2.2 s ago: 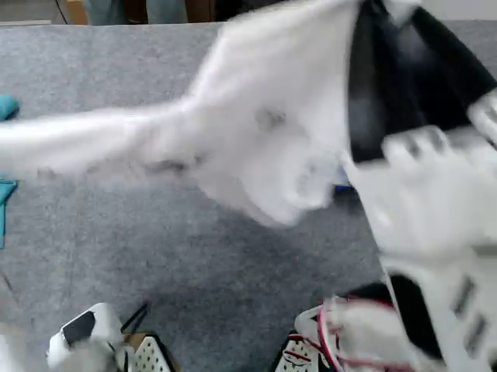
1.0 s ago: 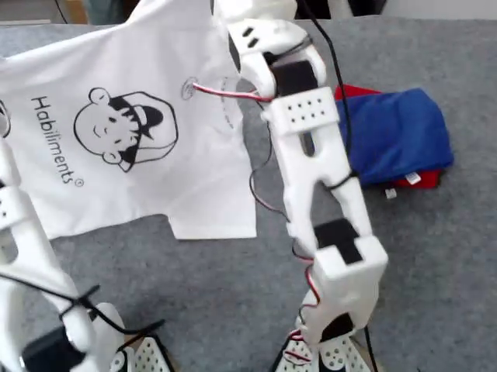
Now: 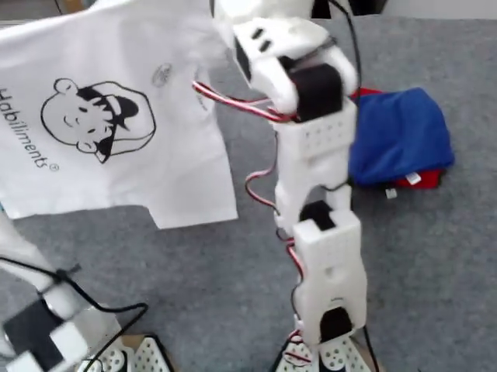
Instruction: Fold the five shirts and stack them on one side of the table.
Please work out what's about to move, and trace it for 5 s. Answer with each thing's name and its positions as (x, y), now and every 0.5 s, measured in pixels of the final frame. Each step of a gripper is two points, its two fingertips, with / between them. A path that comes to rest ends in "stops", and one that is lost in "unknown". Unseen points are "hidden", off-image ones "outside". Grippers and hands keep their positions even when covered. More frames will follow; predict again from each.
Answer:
white printed T-shirt: (115, 111) (162, 142) (190, 213) (165, 161) (163, 168) (180, 218) (168, 202) (156, 185) (148, 188) (147, 195) (146, 198)
left gripper: outside outside (0, 256)/(4, 254) outside outside (3, 238)/(7, 236) (10, 203)/(14, 201) (17, 169)/(22, 167) (28, 190)/(32, 187) (46, 237)/(50, 235) (49, 247)/(53, 244)
right gripper: (213, 6)/(224, 2) (251, 8)/(273, 5) (281, 35)/(306, 34) (286, 18)/(316, 15) (270, 17)/(302, 13) (238, 41)/(265, 36) (230, 64)/(249, 60) (222, 88)/(233, 85) (217, 138)/(224, 135) (220, 176)/(226, 172) (231, 205)/(237, 200)

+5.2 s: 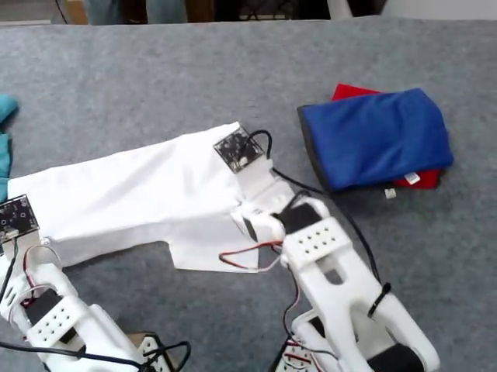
white printed T-shirt: (146, 200) (146, 200) (146, 200) (147, 202) (151, 210) (155, 217) (155, 217) (155, 216) (154, 214) stops
left gripper: (50, 250)/(54, 248) (45, 256)/(61, 248) (11, 256)/(28, 246) (40, 256)/(55, 249) (50, 257)/(57, 253) (49, 239)/(62, 233) (39, 205)/(61, 197) (27, 195)/(45, 187) (28, 189)/(37, 184) (25, 185)/(31, 181) (18, 182)/(27, 176)
right gripper: (235, 216)/(241, 212) (233, 220)/(245, 206) (217, 186)/(233, 170) (206, 208)/(215, 201) (211, 234)/(219, 229) (225, 226)/(234, 220) (239, 186)/(253, 180) (237, 170)/(252, 164) (242, 164)/(252, 160) (244, 159)/(252, 157) (240, 157)/(252, 153)

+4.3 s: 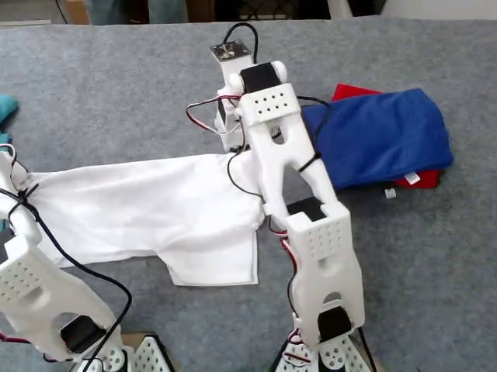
left gripper: (28, 186)/(33, 183) (21, 183)/(28, 178) (13, 180)/(24, 174) (6, 177)/(20, 169) (8, 211)/(19, 203) (9, 231)/(19, 223) (9, 231)/(19, 223) (9, 231)/(19, 223) (9, 231)/(19, 223) (18, 233)/(27, 226) (29, 235)/(37, 229)
right gripper: (245, 160)/(252, 158) (242, 158)/(252, 154) (238, 155)/(252, 151) (235, 153)/(252, 147) (217, 221)/(227, 215) (209, 263)/(216, 257) (212, 259)/(219, 252) (215, 253)/(222, 247) (208, 261)/(215, 255) (219, 244)/(226, 239) (234, 221)/(241, 216)

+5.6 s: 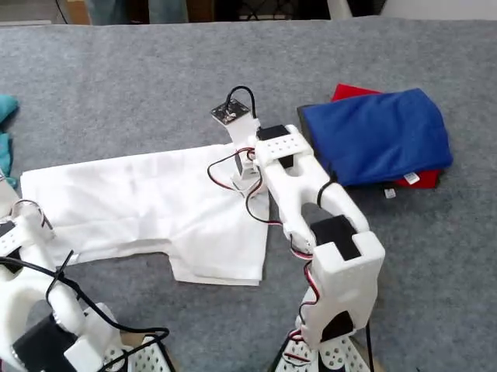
white printed T-shirt: (152, 209) (153, 209) (154, 208) (155, 208) (155, 208) (155, 208) (155, 208) (154, 206) (151, 202) (147, 198) (146, 197)
left gripper: (42, 237)/(49, 232) (38, 222)/(45, 217) (35, 206)/(42, 201) (32, 203)/(39, 198) (29, 202)/(36, 197) stops
right gripper: (252, 194)/(259, 189) (254, 184)/(262, 179) (257, 174)/(265, 169) (249, 208)/(255, 197) (238, 254)/(242, 234) (229, 289)/(231, 265) (223, 285)/(225, 272) (217, 262)/(218, 255) (209, 230)/(211, 224) (199, 214)/(201, 205) (201, 211)/(205, 193)

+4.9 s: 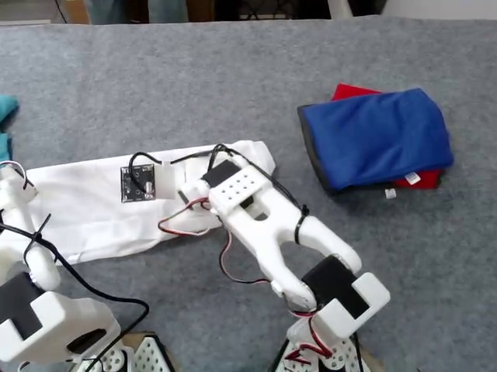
white printed T-shirt: (146, 197) (146, 197) (146, 197) (146, 197) (146, 197) (149, 196) (168, 194) (191, 190) (206, 187) stops
left gripper: (26, 202)/(33, 197) (26, 202)/(33, 197) (8, 197)/(23, 184) (19, 222)/(40, 206) (33, 222)/(42, 216) (42, 210)/(48, 207) (105, 189)/(111, 187) (181, 180)/(187, 179) (242, 172)/(248, 173) (256, 163)/(283, 169) (130, 101)/(159, 102)
right gripper: (196, 213)/(197, 194) (221, 203)/(234, 189) (247, 216)/(258, 205) (248, 215)/(257, 206) (248, 215)/(258, 206) (255, 210)/(265, 202) (314, 195)/(323, 187) (334, 206)/(343, 199) (344, 214)/(353, 207) (348, 214)/(357, 208) (317, 203)/(328, 197)

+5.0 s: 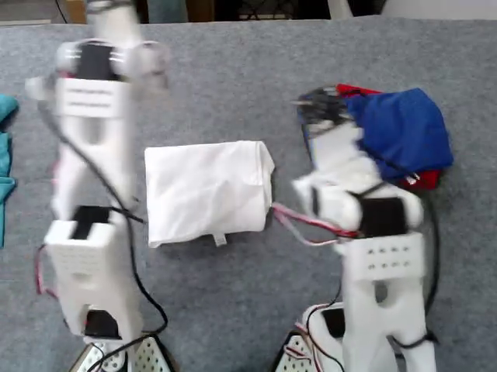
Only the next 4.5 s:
left gripper: (130, 101)/(159, 102) (48, 190)/(62, 184) (54, 187)/(67, 182) (61, 184)/(72, 180) (67, 181)/(77, 177) (148, 160)/(155, 158) (155, 159)/(161, 159) (156, 157)/(162, 157) (156, 157)/(162, 157) (122, 158)/(128, 157)
right gripper: (317, 203)/(328, 197) (219, 192)/(233, 180) (233, 200)/(249, 191) (248, 209)/(264, 203) (262, 217)/(280, 215) (258, 234)/(270, 233) (262, 220)/(274, 215) (262, 219)/(271, 214) (277, 207)/(287, 203) (259, 205)/(270, 204)

